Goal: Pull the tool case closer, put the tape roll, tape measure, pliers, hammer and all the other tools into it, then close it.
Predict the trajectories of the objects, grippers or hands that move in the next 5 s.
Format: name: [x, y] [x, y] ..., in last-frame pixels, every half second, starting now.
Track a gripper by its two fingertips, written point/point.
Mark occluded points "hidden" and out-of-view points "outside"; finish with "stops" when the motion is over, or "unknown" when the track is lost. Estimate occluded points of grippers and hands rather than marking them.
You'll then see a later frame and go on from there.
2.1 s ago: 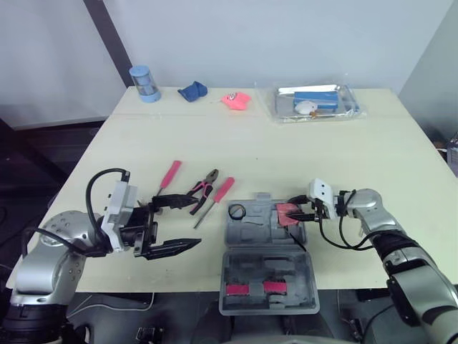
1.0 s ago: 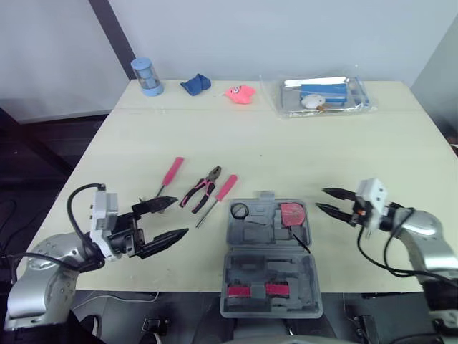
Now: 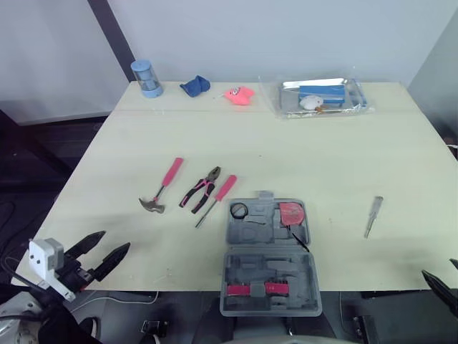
pink and black pliers: [203, 190] [203, 190] [203, 190] [203, 190] [205, 188] [197, 192] [199, 191] [242, 176] [273, 186] stops
left gripper: [106, 231]/[130, 243] [137, 203]/[160, 215] [172, 171]/[198, 183] [195, 176]/[216, 186] [196, 180]/[218, 186] [193, 183]/[210, 189] [200, 181]/[213, 189] [247, 166]/[254, 182] [280, 175]/[282, 193] [284, 177]/[285, 194] [283, 178]/[285, 195]
right gripper: [449, 259]/[421, 270] [406, 214]/[383, 235] [351, 188]/[340, 224] [342, 189]/[334, 228] [343, 193]/[337, 232] [346, 191]/[340, 230] [345, 188]/[338, 226] [326, 177]/[319, 212] [304, 167]/[298, 200] [292, 176]/[291, 201] [288, 182]/[289, 193]

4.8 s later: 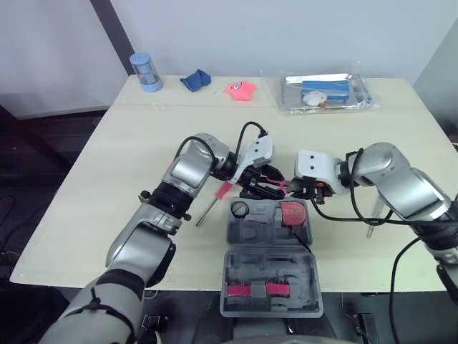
pink and black pliers: [274, 188] [274, 188] [278, 191] [289, 209] [276, 223] [265, 227] [254, 230] [253, 231] stops
left gripper: [283, 178]/[285, 195] [283, 178]/[284, 195] [272, 173]/[270, 203] [228, 187]/[222, 224] [193, 207]/[186, 249] [186, 208]/[179, 249] stops
right gripper: [288, 182]/[289, 193] [288, 182]/[288, 193] [293, 186]/[294, 197] [311, 204]/[311, 214] [296, 217]/[296, 226] [281, 223]/[281, 231] [272, 226]/[272, 235] [273, 221]/[273, 235] [259, 212]/[259, 218] [256, 219]/[256, 222] [254, 223]/[254, 226]

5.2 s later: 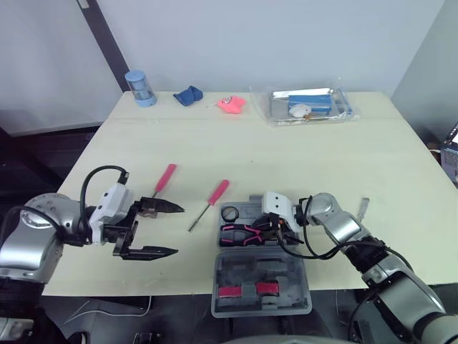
black tape roll: [230, 214] [232, 213] [234, 211] [234, 211] [234, 211] [234, 211] [234, 211] [234, 211] [235, 211] [236, 210] [237, 207]
left gripper: [185, 210]/[178, 251] [186, 215]/[180, 255] [187, 217]/[182, 256] [175, 216]/[177, 249] [141, 224]/[156, 246] [161, 231]/[169, 250] [182, 239]/[185, 253] [208, 251]/[209, 253] [216, 249]/[217, 251] [224, 247]/[224, 249] [229, 242]/[229, 244]
right gripper: [253, 224]/[253, 227] [254, 224]/[255, 228] [262, 220]/[263, 223] [300, 208]/[299, 212] [376, 227]/[366, 237] [364, 228]/[355, 243] [349, 231]/[341, 248] [317, 246]/[317, 248] [312, 246]/[312, 248] [307, 246]/[307, 248] [303, 242]/[303, 245]

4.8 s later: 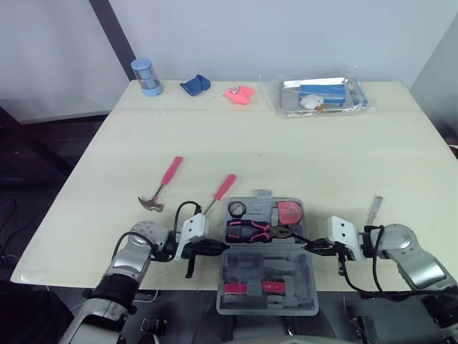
grey tool case: [267, 256] [267, 247] [266, 238] [265, 232] [264, 227] [263, 225] stops
pink and black pliers: [258, 231] [258, 224] [258, 216] [258, 211] [257, 207] [255, 205] stops
pink tape measure: [290, 212] [289, 205] [288, 198] [288, 195] [287, 191] [284, 189] stops
black tape roll: [237, 209] [237, 202] [238, 196] [239, 191] [238, 187] [235, 187] stops
left gripper: [229, 246]/[229, 248] [230, 237]/[230, 239] [230, 228]/[230, 230] [231, 222]/[231, 224] [230, 218]/[230, 220] [229, 217]/[229, 220] [228, 217]/[228, 219] [227, 216]/[227, 218] [227, 216]/[227, 218] [227, 216]/[227, 219] [220, 215]/[220, 217]
right gripper: [304, 246]/[304, 248] [302, 237]/[302, 239] [300, 229]/[300, 231] [299, 224]/[299, 226] [297, 220]/[297, 222] [295, 217]/[295, 219] [294, 216]/[294, 218] [292, 213]/[292, 216] [292, 214]/[292, 216] [293, 215]/[293, 217] [301, 214]/[301, 216]

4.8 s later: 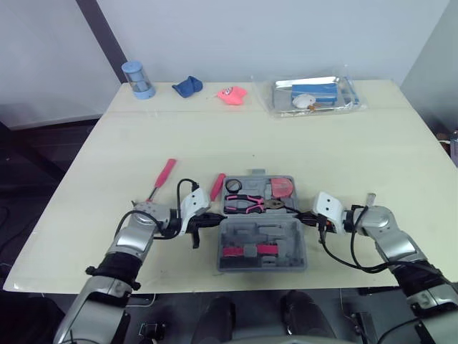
clear tester screwdriver: [373, 215] [373, 215] [373, 215] [373, 215] [373, 215] [373, 215] [373, 215] [374, 215] [346, 213] [301, 209] [275, 211]
left gripper: [227, 216]/[227, 219] [207, 211]/[207, 214] [175, 212]/[181, 217] [125, 228]/[145, 241] [123, 229]/[145, 244] [174, 202]/[186, 231] [213, 198]/[212, 239] [216, 196]/[213, 241] [210, 199]/[206, 242] [200, 202]/[197, 243] [190, 208]/[187, 248]
right gripper: [293, 215]/[293, 217] [317, 211]/[317, 213] [352, 213]/[351, 216] [409, 233]/[397, 237] [425, 238]/[396, 246] [392, 218]/[363, 222] [373, 213]/[356, 213] [375, 214]/[369, 216] [348, 213]/[345, 217] [302, 209]/[299, 214] [273, 209]/[272, 215]

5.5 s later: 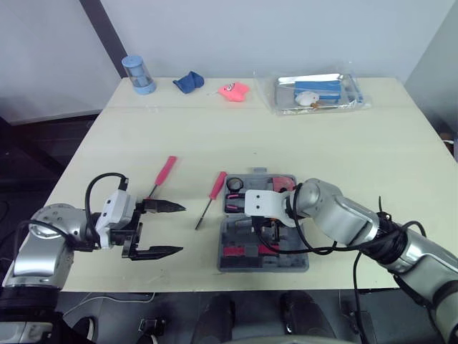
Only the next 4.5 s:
clear tester screwdriver: [259, 222] [261, 224] [252, 223] [250, 221] [250, 221] [251, 221] [251, 221] [251, 221] [253, 220] [255, 220]
left gripper: [186, 209]/[183, 248] [185, 211]/[182, 250] [183, 210]/[181, 250] [183, 209]/[182, 249] [184, 209]/[183, 248] [185, 209]/[184, 247] [185, 209]/[185, 247] [180, 204]/[184, 239] [147, 217]/[162, 241] [109, 235]/[134, 246]
right gripper: [261, 220]/[260, 225] [263, 221]/[262, 226] [253, 221]/[253, 226] [251, 220]/[250, 226] [248, 217]/[248, 222] [245, 214]/[245, 217] [248, 215]/[248, 219] [260, 196]/[261, 200] [337, 212]/[325, 219] [428, 238]/[401, 248]

